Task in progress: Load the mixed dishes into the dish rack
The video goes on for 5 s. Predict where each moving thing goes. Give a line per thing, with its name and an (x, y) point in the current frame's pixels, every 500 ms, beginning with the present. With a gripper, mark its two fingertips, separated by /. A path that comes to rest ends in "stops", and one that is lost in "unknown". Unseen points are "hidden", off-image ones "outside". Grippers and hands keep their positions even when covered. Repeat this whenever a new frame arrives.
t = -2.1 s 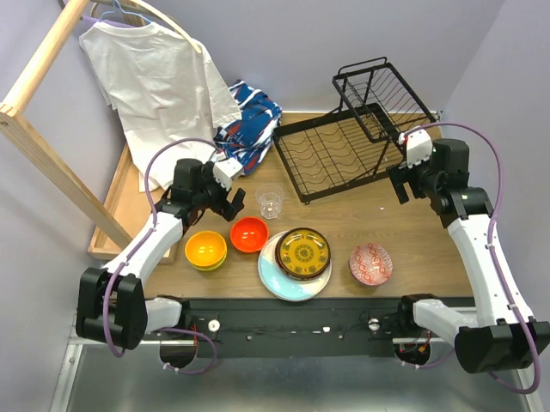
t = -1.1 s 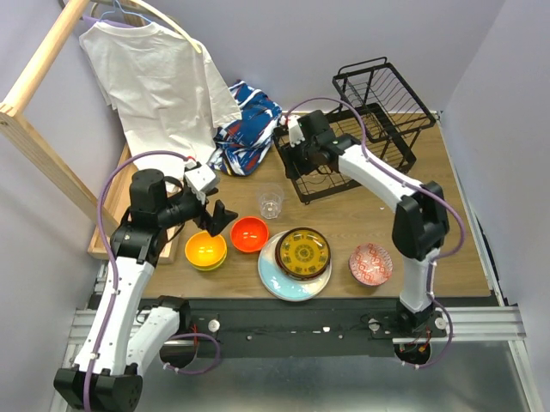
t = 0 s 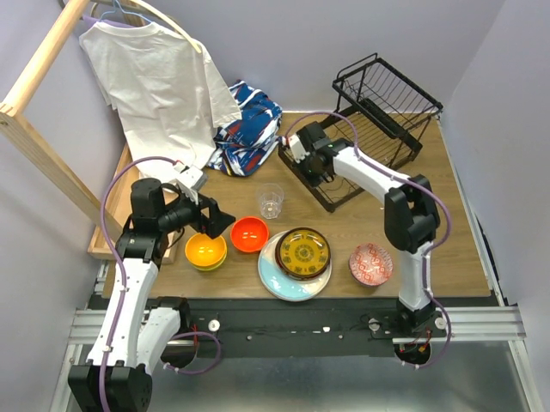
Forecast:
black wire dish rack: (361, 133) (369, 146) (367, 142) (363, 145) (365, 142) stops
clear drinking glass: (270, 201) (270, 201) (270, 201) (270, 201) (270, 201) (270, 201) (270, 201) (269, 203) (266, 200) (267, 188) (284, 180)
robot's left gripper: (216, 202)/(235, 217) (220, 201)/(238, 217) (220, 201)/(238, 217) (222, 205)/(239, 222) (225, 205)/(242, 222) (241, 187)/(255, 208) (259, 192)/(269, 208) (271, 193)/(279, 207) (273, 204)/(274, 206) (267, 192)/(267, 192) (284, 196)/(284, 196)
robot's right gripper: (309, 186)/(309, 186) (346, 212)/(346, 212) (354, 206)/(354, 206) (367, 214)/(367, 214) (381, 208)/(381, 208) (381, 196)/(383, 175) (359, 184)/(376, 173) (358, 187)/(376, 178) (358, 185)/(376, 177) (335, 169)/(351, 170) (323, 158)/(330, 173)

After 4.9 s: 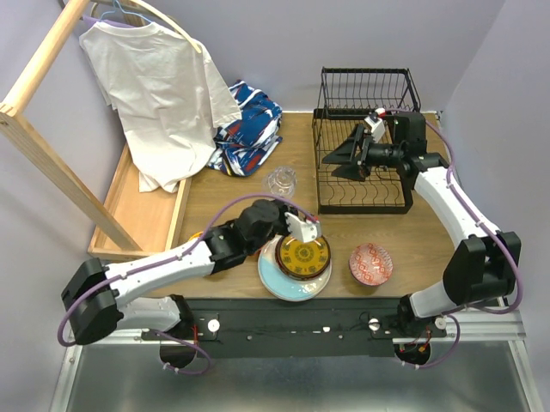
clear drinking glass: (280, 183) (297, 170) (307, 177) (314, 182) (319, 183) (329, 184) (345, 177) (348, 174) stops
robot's left gripper: (282, 199)/(282, 199) (296, 188)/(296, 188) (304, 198)/(304, 198) (310, 200)/(310, 200) (320, 190)/(310, 206) (287, 213)/(285, 237) (269, 219)/(267, 249) (268, 226)/(268, 255) (267, 229)/(268, 258) (248, 210)/(255, 239) (231, 198)/(248, 222)
robot's right gripper: (323, 160)/(332, 173) (321, 159)/(325, 180) (320, 156)/(323, 179) (317, 158)/(321, 180) (317, 163)/(321, 179) (325, 167)/(335, 171) (342, 171)/(358, 164) (341, 173)/(357, 164) (340, 169)/(365, 156) (356, 174)/(357, 174) (347, 183)/(347, 183)

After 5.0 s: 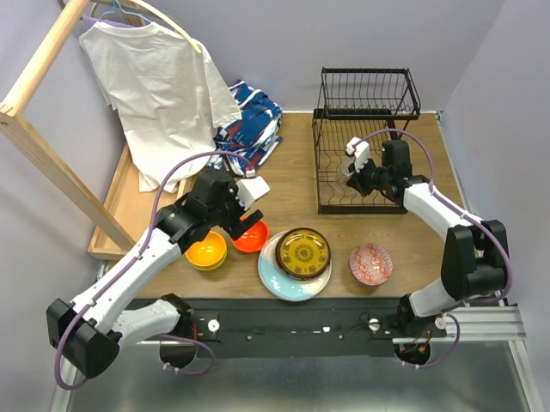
clear drinking glass: (348, 172) (345, 164) (341, 154) (339, 150) (338, 141) (334, 138) stops
robot's left gripper: (230, 198)/(248, 222) (221, 194)/(241, 217) (222, 192)/(241, 215) (221, 191)/(240, 214) (218, 188)/(237, 211) (216, 190)/(234, 213) (212, 191)/(231, 213) (218, 198)/(235, 221) (239, 231)/(246, 256) (252, 232)/(261, 247) (257, 233)/(267, 247)
robot's right gripper: (347, 183)/(347, 183) (353, 177)/(353, 177) (349, 156)/(349, 156) (340, 162)/(340, 162) (343, 156)/(343, 156) (341, 152)/(341, 152) (330, 154)/(330, 154) (333, 152)/(340, 143) (323, 202)/(334, 186) (370, 193)/(396, 187) (379, 193)/(407, 188)

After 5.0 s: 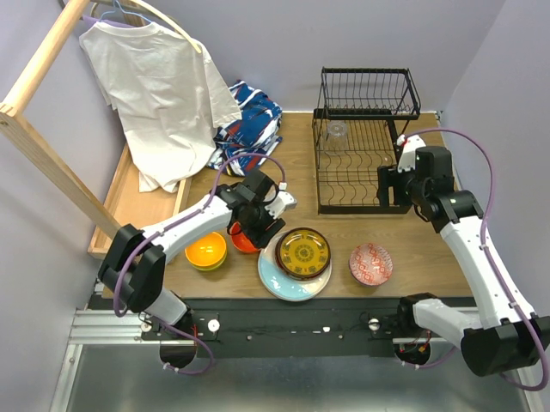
red-orange bowl: (249, 234) (249, 235) (248, 233) (253, 217) (327, 190) (384, 188) (403, 191) (401, 176) (396, 177) (397, 180) (400, 182)
robot's left gripper: (256, 233)/(267, 247) (261, 235)/(268, 245) (261, 240)/(266, 247) (264, 234)/(264, 234) (335, 207)/(335, 207) (389, 202)/(389, 202) (408, 198)/(408, 198) (410, 179)/(410, 179) (398, 180)/(398, 180) (400, 182)/(400, 182) (404, 184)/(404, 184)
robot's right gripper: (379, 193)/(406, 188) (380, 200)/(407, 194) (379, 200)/(406, 194) (379, 200)/(406, 194) (418, 188)/(450, 187) (449, 191)/(481, 197) (447, 195)/(479, 202) (442, 207)/(473, 214) (440, 210)/(471, 217) (439, 215)/(470, 222) (439, 220)/(471, 227)

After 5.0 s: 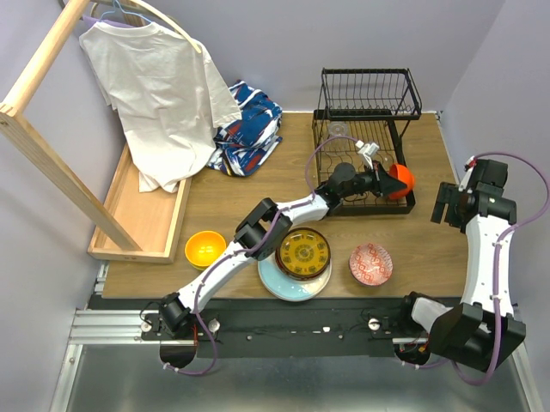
red-orange bowl: (400, 182) (399, 181) (385, 185) stops
yellow bowl: (205, 249) (205, 249) (205, 249) (205, 249) (205, 249) (205, 249) (206, 248) (207, 243) (254, 201) (322, 182) (361, 171)
robot's left gripper: (404, 184)/(404, 184) (401, 181)/(401, 181) (388, 182)/(391, 182) (361, 178)/(375, 177) (290, 204)/(301, 223) (215, 240)/(221, 260) (213, 252)/(218, 268) (215, 262)/(215, 262) (250, 215)/(250, 215) (328, 190)/(328, 190) (359, 168)/(359, 168)
robot's right gripper: (439, 220)/(471, 228) (438, 225)/(469, 233) (438, 226)/(469, 234) (439, 218)/(471, 226) (424, 197)/(453, 203) (417, 191)/(444, 197) (416, 192)/(443, 198) (416, 192)/(443, 198) (419, 193)/(446, 199) (446, 189)/(478, 196) (453, 197)/(488, 204)

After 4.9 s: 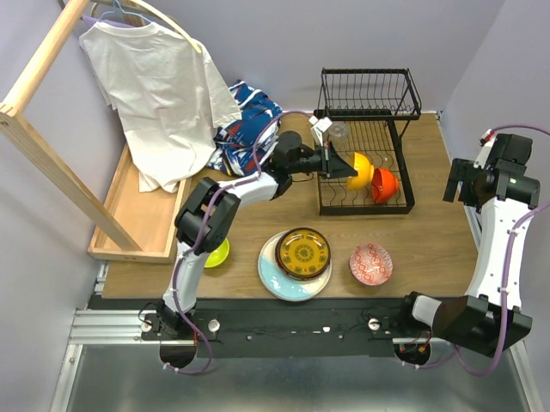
yellow bowl: (359, 171) (369, 170) (371, 175) (373, 178) (375, 181) (376, 182) (376, 183) (375, 184) stops
robot's left gripper: (357, 170)/(357, 170) (364, 168)/(364, 168) (368, 173)/(368, 173) (368, 177)/(368, 177) (372, 178)/(372, 178) (373, 178)/(373, 178) (373, 179)/(373, 179) (372, 182)/(372, 182) (361, 181)/(365, 180) (334, 192)/(341, 200) (242, 236)/(247, 252)
robot's right gripper: (451, 198)/(485, 204) (460, 194)/(496, 200) (461, 195)/(497, 201) (459, 198)/(495, 203) (457, 201)/(492, 206) (455, 203)/(490, 209) (452, 208)/(486, 213) (452, 209)/(486, 214) (445, 209)/(478, 215) (432, 196)/(462, 203) (421, 181)/(447, 188)

